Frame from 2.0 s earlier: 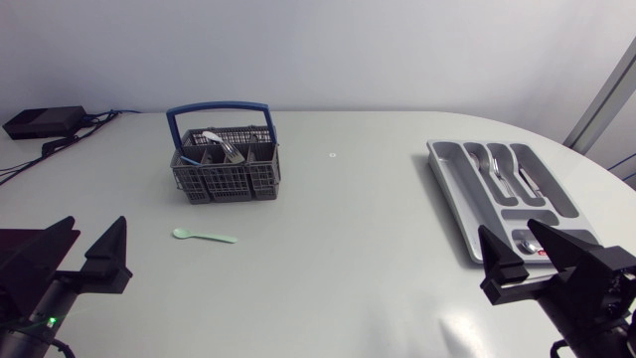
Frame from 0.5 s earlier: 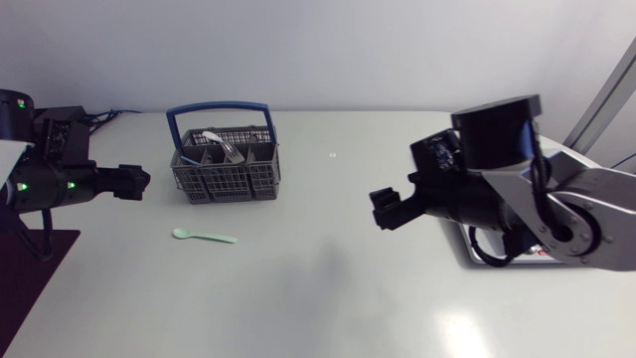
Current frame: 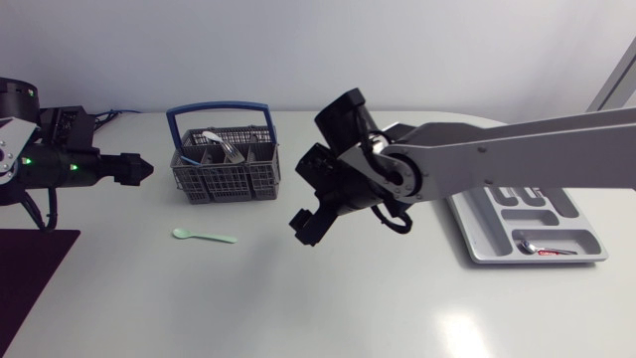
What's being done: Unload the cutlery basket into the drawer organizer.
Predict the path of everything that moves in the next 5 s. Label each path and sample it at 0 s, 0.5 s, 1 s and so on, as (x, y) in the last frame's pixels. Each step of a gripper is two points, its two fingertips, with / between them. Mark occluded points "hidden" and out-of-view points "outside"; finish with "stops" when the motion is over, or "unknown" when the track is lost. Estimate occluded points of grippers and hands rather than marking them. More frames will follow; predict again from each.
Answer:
light green plastic spoon: (205, 236) (205, 236) (205, 236) (205, 236) (204, 238) (223, 252) (268, 266) (361, 250) (448, 242) (511, 240) (556, 247)
grey cutlery basket with blue handle: (226, 161) (226, 161) (226, 161) (226, 161) (226, 161) (226, 161) (226, 161) (226, 161) (231, 163) (241, 178) (262, 198)
blue straw: (199, 165) (199, 165) (199, 165) (199, 165) hidden hidden (199, 165) (199, 165) (203, 167) (209, 183) (228, 205)
metal fork: (232, 160) (232, 160) hidden hidden hidden hidden (232, 160) (232, 160) (236, 163) (239, 181) (260, 206)
small metal spoon: (227, 157) (227, 157) hidden hidden hidden hidden (227, 157) (227, 157) (232, 159) (241, 173) (263, 193)
white plastic utensil: (218, 140) (218, 140) (218, 140) hidden (218, 140) (218, 140) (218, 140) (218, 140) (223, 142) (237, 153) (259, 171)
robot's left gripper: (121, 166)/(156, 169) (129, 160)/(162, 164) (131, 160)/(164, 164) (133, 159)/(166, 164) (134, 160)/(166, 166) (132, 159)/(165, 165) (138, 156)/(170, 163) (153, 122)/(182, 130) (179, 122)/(191, 125) (195, 129)/(198, 130) (208, 151)/(211, 152)
robot's right gripper: (297, 227)/(324, 194) (245, 235)/(268, 201) (216, 249)/(235, 216) (206, 250)/(224, 222) (207, 251)/(217, 234) (215, 249)/(217, 246) (278, 273)/(279, 270) (380, 258)/(380, 255) (465, 248)/(465, 245) (527, 244)/(526, 241) (568, 254)/(567, 252)

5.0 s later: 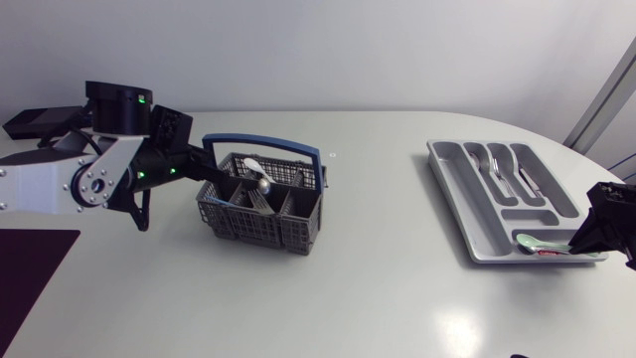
grey cutlery basket with blue handle: (262, 198) (272, 207) (281, 220) (279, 231) (278, 233) (279, 225) stops
blue straw: (228, 205) (238, 215) (249, 230) (245, 241) (249, 247) (250, 241) (251, 240) (255, 235) (263, 223) (278, 214) (296, 207)
metal fork: (260, 206) (274, 215) (286, 231) (282, 245) (282, 247) (289, 237) (290, 236) (291, 235) stops
small metal spoon: (263, 193) (275, 200) (284, 213) (281, 223) (281, 226) (282, 220) stops
white plastic utensil: (259, 171) (268, 178) (276, 189) (275, 197) (273, 200) (270, 196) stops
robot's left gripper: (208, 151)/(211, 152) (219, 162)/(223, 163) (224, 174)/(228, 176) (218, 182)/(224, 185) (209, 187)/(223, 196) (193, 191)/(212, 211) (214, 225)/(224, 250) (234, 228)/(237, 235) (244, 229)/(244, 230) (227, 177)/(228, 178) (245, 157)/(245, 158)
robot's right gripper: (568, 254)/(567, 252) (571, 253)/(569, 244) (545, 237)/(542, 200) (365, 241)/(373, 202) (336, 229)/(351, 199) (333, 211)/(350, 183) (352, 222)/(370, 189) (367, 245)/(384, 207) (369, 249)/(386, 211) (366, 258)/(382, 215) (320, 244)/(337, 189)

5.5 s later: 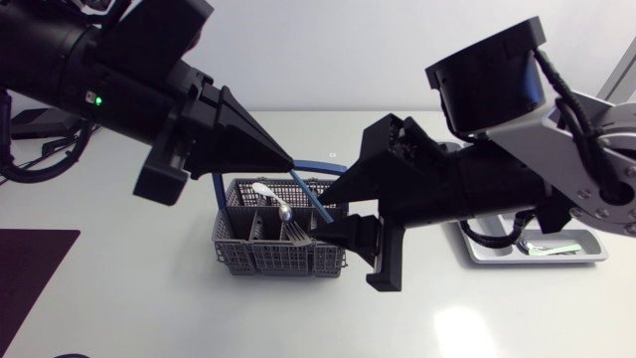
blue straw: (315, 201) (333, 213) (383, 209) (478, 172) (483, 195) (468, 218) stops
metal fork: (295, 235) (295, 235) (295, 235) (295, 235) (295, 235) (295, 235) (295, 235) (304, 226) (315, 214) (320, 195) (321, 193)
robot's left gripper: (291, 168)/(291, 169) (309, 156)/(313, 168) (288, 67)/(311, 95) (259, 167)/(275, 213) (255, 207)/(265, 255) (272, 212)/(281, 254) (288, 224)/(291, 249) (306, 238)/(307, 243) (313, 219)/(313, 219) (311, 176)/(311, 176) (302, 158)/(302, 158)
robot's right gripper: (307, 239)/(317, 204) (328, 239)/(328, 237) (381, 225)/(381, 224) (478, 186)/(479, 186) (480, 208)/(480, 208) (466, 218)/(485, 217) (448, 212)/(476, 209) (442, 222)/(470, 218) (441, 227)/(470, 223) (436, 222)/(466, 215) (392, 221)/(418, 195)

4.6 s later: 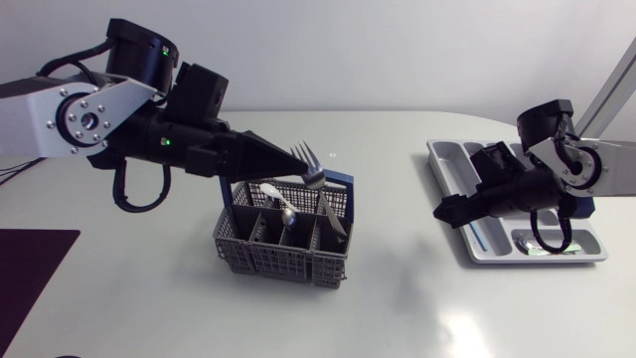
metal fork: (320, 190) (321, 193) (333, 208) (365, 209) (402, 206) (482, 167) (525, 156) (524, 163) (512, 171) (504, 176) (503, 176)
robot's left gripper: (309, 170)/(309, 170) (301, 158)/(301, 158) (323, 190)/(323, 190) (329, 201)/(329, 202) (314, 123)/(335, 148) (271, 150)/(298, 188) (255, 171)/(281, 209) (250, 176)/(276, 215) (261, 182)/(287, 225) (252, 197)/(279, 240) (259, 202)/(287, 238)
robot's right gripper: (432, 218)/(462, 209) (376, 236)/(398, 204) (334, 255)/(342, 218) (337, 252)/(337, 249) (384, 252)/(384, 252) (484, 183)/(484, 183) (528, 167)/(528, 167) (521, 166)/(521, 166) (510, 178)/(513, 178) (509, 172)/(534, 169) (489, 174)/(524, 168)

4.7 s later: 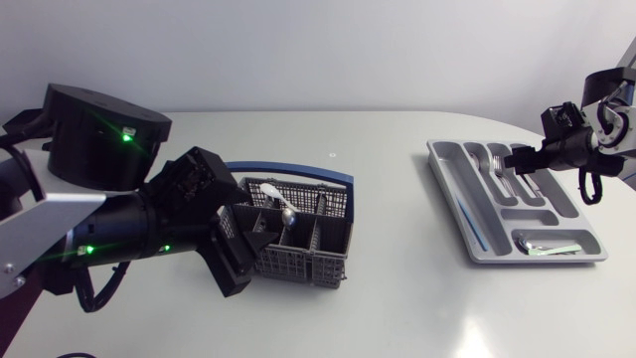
grey cutlery basket with blue handle: (284, 229) (284, 229) (284, 229) (284, 228) (284, 227) (284, 227) (284, 227) (284, 227) (299, 213) stops
small metal spoon: (288, 223) (288, 223) (288, 223) (289, 223) (298, 224) (305, 225) (305, 225) hidden hidden (287, 196) (296, 193)
white plastic utensil: (279, 197) (279, 197) (279, 197) (279, 196) (279, 196) (279, 196) (279, 196) hidden (302, 185) stops
robot's left gripper: (251, 196)/(279, 238) (266, 209)/(294, 237) (273, 207)/(292, 218) (281, 213)/(294, 220) (298, 212)/(303, 215) (304, 220)/(309, 224) (303, 209)/(313, 216) (306, 212)/(314, 217) (313, 216)/(314, 217) (298, 182)/(298, 182) (279, 156)/(279, 156)
robot's right gripper: (512, 167)/(542, 163) (477, 173)/(513, 166) (467, 175)/(504, 168) (465, 185)/(503, 177) (467, 190)/(505, 182) (472, 193)/(512, 183) (473, 193)/(514, 184) (473, 193)/(514, 183) (472, 193)/(513, 183) (466, 195)/(507, 184) (419, 197)/(453, 177)

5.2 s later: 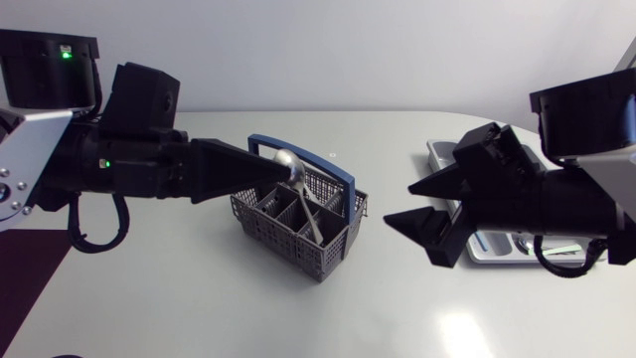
small metal spoon: (299, 192) (323, 215) (345, 235) (356, 248) (431, 234) (520, 221) (562, 221) (559, 234) (544, 247) stops
robot's left gripper: (291, 174)/(291, 174) (330, 218)/(330, 218) (343, 222)/(343, 222) (338, 213)/(343, 223) (282, 147)/(313, 168) (248, 142)/(281, 168) (241, 151)/(274, 177) (235, 155)/(270, 183) (215, 165)/(251, 190) (213, 185)/(245, 206) (213, 195)/(233, 207)
robot's right gripper: (383, 222)/(410, 192) (342, 266)/(355, 220) (332, 272)/(334, 257) (339, 273)/(339, 273) (420, 244)/(420, 244) (520, 230)/(520, 230) (557, 233)/(557, 233) (562, 237)/(564, 235) (563, 249)/(586, 222) (449, 223)/(472, 194) (379, 197)/(392, 184)

